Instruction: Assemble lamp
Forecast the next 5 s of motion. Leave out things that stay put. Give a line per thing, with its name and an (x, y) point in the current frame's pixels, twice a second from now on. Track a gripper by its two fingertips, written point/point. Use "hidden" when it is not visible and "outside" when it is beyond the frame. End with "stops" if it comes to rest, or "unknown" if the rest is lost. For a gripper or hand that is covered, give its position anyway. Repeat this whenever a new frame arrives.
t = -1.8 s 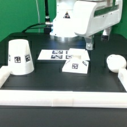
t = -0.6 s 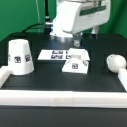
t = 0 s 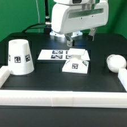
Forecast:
white lamp base: (76, 63) (76, 63) (76, 63) (76, 63) (76, 63) (75, 63) (77, 64) (87, 71) (101, 80) (110, 85) (113, 86)
gripper: (73, 46)/(88, 41) (66, 47)/(86, 45) (67, 47)/(89, 47) (65, 50)/(86, 51) (65, 54)/(86, 55) (68, 55)/(83, 55) (68, 55)/(83, 55) (78, 62)/(96, 62) (92, 72)/(112, 71) (102, 77)/(123, 76) (104, 78)/(125, 77)

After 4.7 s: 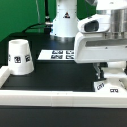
gripper: (104, 78)/(125, 77) (101, 78)/outside (97, 65)/(123, 64) (104, 51)/outside (103, 51)/(126, 50) (105, 50)/outside (103, 51)/(125, 50) (105, 56)/(126, 55) (105, 61)/(126, 60) (106, 66)/(126, 65) (107, 68)/(124, 67)

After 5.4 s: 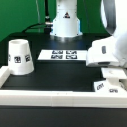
white lamp bulb: (116, 62) (112, 37) (109, 40) (109, 37) (108, 38) (112, 39) (118, 40) (118, 43) (117, 47) (117, 49) (117, 52)
gripper: (107, 67)/(124, 66) (102, 44)/(121, 42) (102, 46)/(122, 43) (99, 40)/(119, 36) (97, 41)/(119, 38) (106, 37)/outside (108, 38)/outside (108, 44)/outside (108, 46)/outside (107, 47)/outside (109, 50)/outside

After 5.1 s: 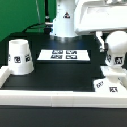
white lamp bulb: (117, 52) (116, 54) (116, 54) (116, 54) (116, 54) (116, 54) (116, 54) (116, 54) (115, 54) (114, 54) (114, 55)
gripper: (108, 50)/outside (106, 51)/outside (105, 50)/outside (104, 36)/outside (105, 42)/outside (108, 43)/outside (106, 45)/outside (103, 49)/(126, 46) (104, 50)/(123, 47) (102, 50)/(125, 48) (103, 48)/outside

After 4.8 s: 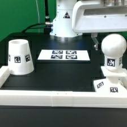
white lamp bulb: (114, 55) (115, 55) (116, 55) (116, 56) stops
gripper: (102, 49)/(126, 49) (106, 48)/outside (110, 48)/outside (107, 47)/outside (105, 48)/outside (104, 50)/outside (105, 52)/(126, 46) (110, 54)/(123, 47) (119, 56)/(122, 48) (120, 55)/(119, 49) (117, 55)/(121, 49)

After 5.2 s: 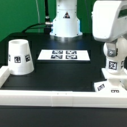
gripper: (113, 55)/(123, 49) (107, 54)/outside (104, 53)/outside (101, 52)/(126, 53) (105, 51)/(125, 55) (108, 51)/(122, 56) (106, 50)/outside (104, 50)/outside (103, 52)/outside (104, 54)/outside (106, 55)/(124, 48)

